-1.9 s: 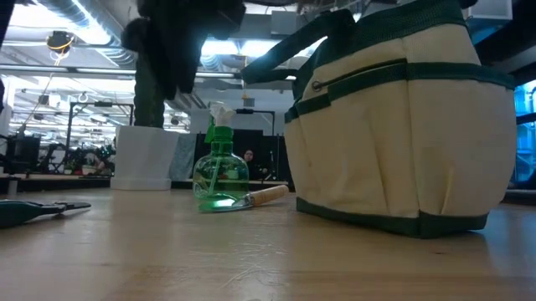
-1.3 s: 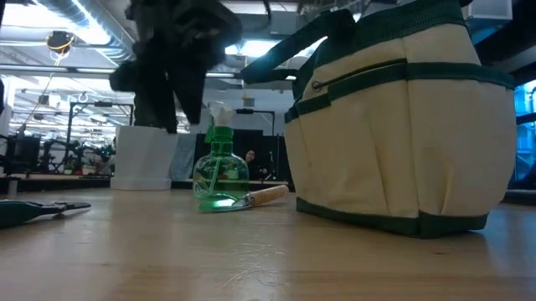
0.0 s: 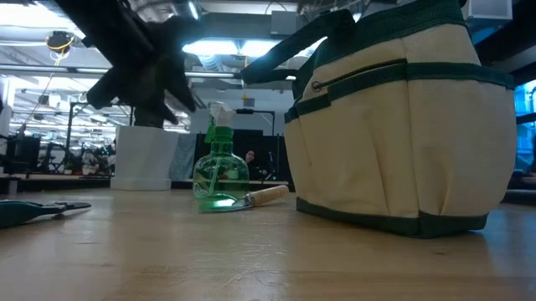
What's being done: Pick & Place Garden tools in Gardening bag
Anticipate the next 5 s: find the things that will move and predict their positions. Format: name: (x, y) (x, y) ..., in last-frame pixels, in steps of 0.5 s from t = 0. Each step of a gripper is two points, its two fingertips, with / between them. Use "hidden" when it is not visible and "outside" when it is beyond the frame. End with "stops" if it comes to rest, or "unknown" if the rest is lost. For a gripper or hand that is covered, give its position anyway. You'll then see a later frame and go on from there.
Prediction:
robot's left gripper: (178, 122)/(195, 112) (178, 125)/(195, 120) (176, 149)/(195, 140) (216, 54)/(217, 49) (222, 60)/(221, 56) (225, 59)/(235, 47) (258, 33)/(266, 19) (259, 58)/(258, 42) (235, 86)/(227, 80) (227, 100)/(211, 99) (228, 104)/(213, 105)

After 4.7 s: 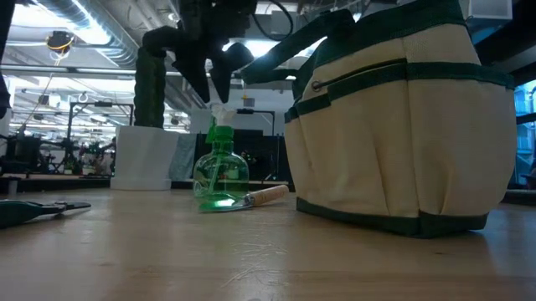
green spray bottle: (221, 161) (221, 161) (220, 161) (219, 161) (219, 161) (219, 161) (219, 161) (219, 161) (220, 161) (222, 155) (263, 107)
robot's left gripper: (226, 103)/(209, 103) (233, 102)/(216, 104) (247, 81)/(245, 84) (231, 88)/(248, 81) (224, 93)/(241, 88) (220, 96)/(237, 93) (221, 113)/(238, 110) (225, 114)/(243, 111) (222, 126)/(240, 124) (225, 124)/(229, 123) (265, 36)/(269, 33)
robot's right gripper: outside outside outside outside/(393, 2) outside outside outside outside outside outside outside

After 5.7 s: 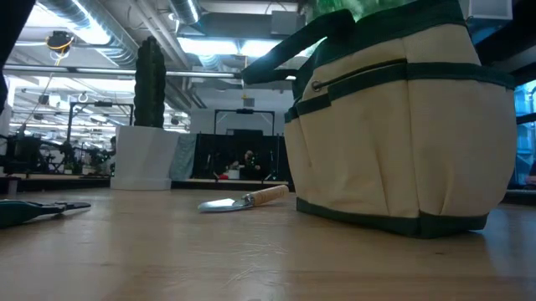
green spray bottle: (353, 4) (349, 10) (345, 16) (342, 21) hidden hidden hidden hidden (271, 105) (275, 110) (280, 112)
cream and green gardening bag: (397, 122) (387, 122) (377, 121) (368, 120) (361, 116) (365, 116) (342, 120) (303, 128) (263, 135) (269, 134) (276, 132)
trowel with wooden handle: (245, 199) (245, 199) (245, 199) (245, 199) (245, 199) (245, 199) (239, 200) (230, 201) (221, 201) stops
robot's left gripper: outside outside (307, 13)/(310, 7) outside (328, 12)/(332, 5) outside outside (290, 31)/(291, 28) (277, 60)/(279, 58) (278, 41)/(280, 37) (284, 35)/(289, 26)

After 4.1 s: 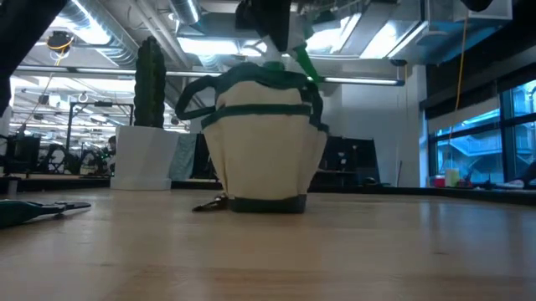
green spray bottle: (271, 109) (276, 110) (281, 112) stops
cream and green gardening bag: (264, 135) (271, 133) (278, 131) stops
robot's left gripper: (278, 55)/(280, 52) (277, 39)/(280, 35) (284, 34)/(289, 25) (283, 32)/(291, 18) outside outside outside outside outside outside/(80, 75) outside/(33, 140)

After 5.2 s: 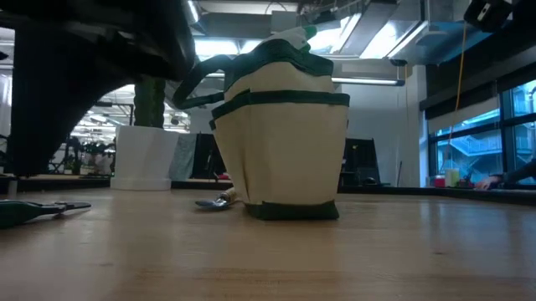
green spray bottle: (283, 113) (283, 113) (283, 113) (283, 113) (283, 113) (283, 113) (283, 113) (296, 118) (308, 123) stops
cream and green gardening bag: (281, 130) (281, 130) (281, 130) (281, 130) (281, 130) (281, 130) (282, 130) (287, 130) (291, 130) stops
robot's left gripper: outside/(16, 172) outside outside/(28, 216) outside outside/(18, 236) outside/(7, 232) (117, 76)/(170, 65) outside outside stops

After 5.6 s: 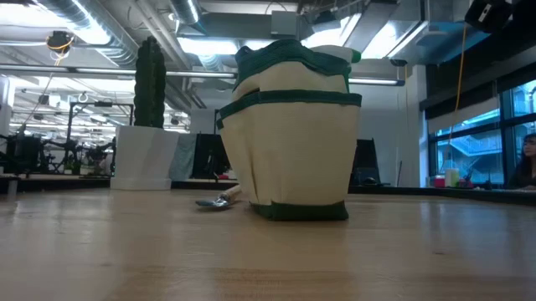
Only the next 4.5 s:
green spray bottle: (308, 123) (308, 123) (308, 123) (308, 123) (308, 123) (312, 121) (319, 117) stops
cream and green gardening bag: (291, 130) (291, 130) (291, 130) (291, 130) (291, 130) (294, 130) (300, 128) stops
robot's left gripper: outside (210, 45)/(210, 45) (205, 115)/(205, 115) (212, 140)/(212, 140) (209, 142)/(216, 138) (219, 155)/(240, 145) (217, 182)/(239, 177) (226, 179)/(248, 174) (238, 159)/(250, 155) (228, 171)/(245, 166)

